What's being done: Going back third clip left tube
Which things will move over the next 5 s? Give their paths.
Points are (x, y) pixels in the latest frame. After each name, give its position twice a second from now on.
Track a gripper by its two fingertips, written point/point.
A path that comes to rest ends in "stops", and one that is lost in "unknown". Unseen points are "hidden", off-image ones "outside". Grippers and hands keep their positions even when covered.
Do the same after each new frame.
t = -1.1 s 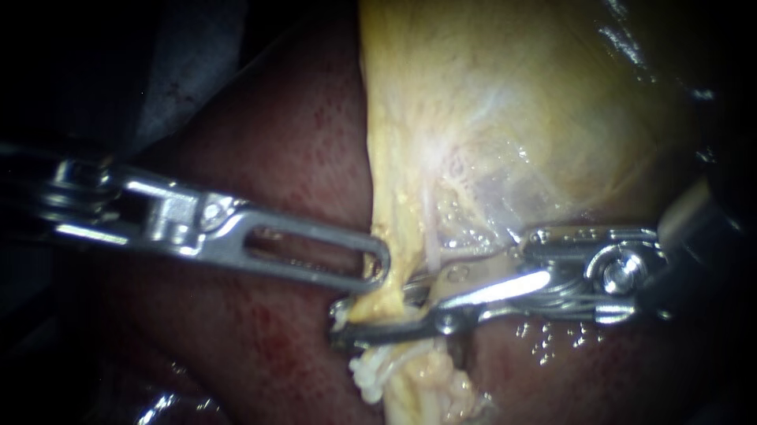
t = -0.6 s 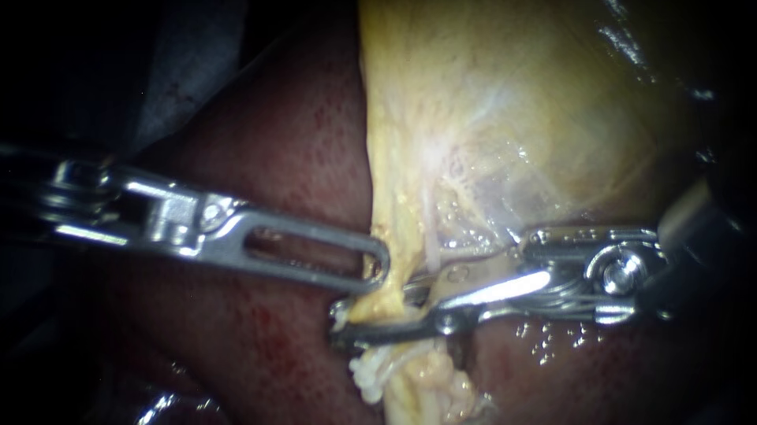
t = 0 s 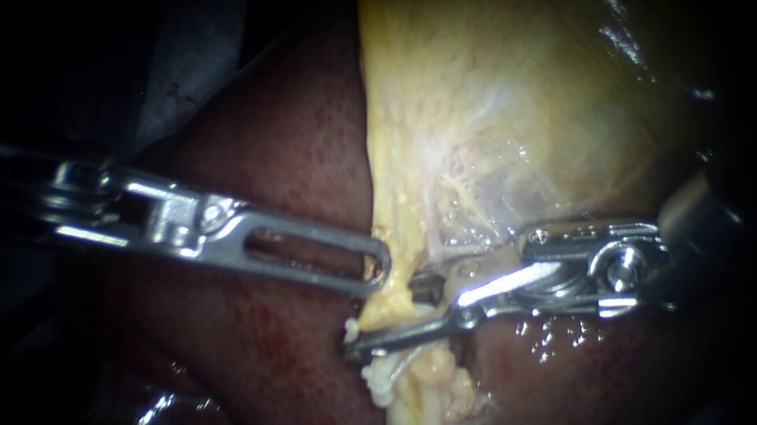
white surgical clip: (388, 326) (384, 327) (380, 328) (376, 331) (373, 340) (373, 341) (374, 341) (377, 343) (372, 341) (362, 338) (373, 323)
right gripper: (347, 352)/(352, 325) (341, 353)/(349, 325) (336, 355)/(346, 326) (331, 360)/(344, 324) (329, 368)/(343, 313) (326, 365)/(340, 308) (327, 364)/(343, 310) (332, 362)/(350, 316) (326, 361)/(347, 316) (315, 358)/(338, 308) (330, 382)/(332, 302)

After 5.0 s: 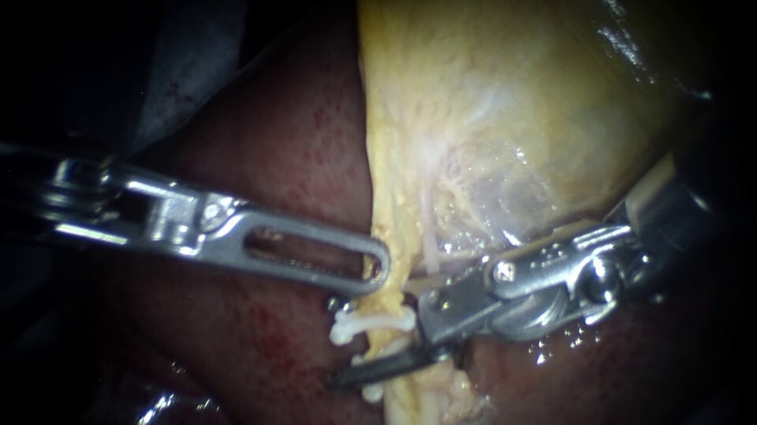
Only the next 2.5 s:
white surgical clip: (373, 323) (378, 321) (377, 322) (384, 320) (390, 319) (394, 318)
yellowish tissue tube: (392, 305) (396, 303) (396, 303) (401, 302) (406, 302) (409, 301)
left gripper: (388, 267)/(383, 249) (388, 267)/(383, 249) (388, 267)/(383, 249) (396, 264)/(390, 246) (403, 260)/(398, 244) (408, 259)/(402, 242)
right gripper: (330, 382)/(332, 302) (350, 385)/(351, 303) (416, 353)/(420, 275) (472, 326)/(473, 246) (527, 299)/(526, 216) (561, 283)/(558, 198)

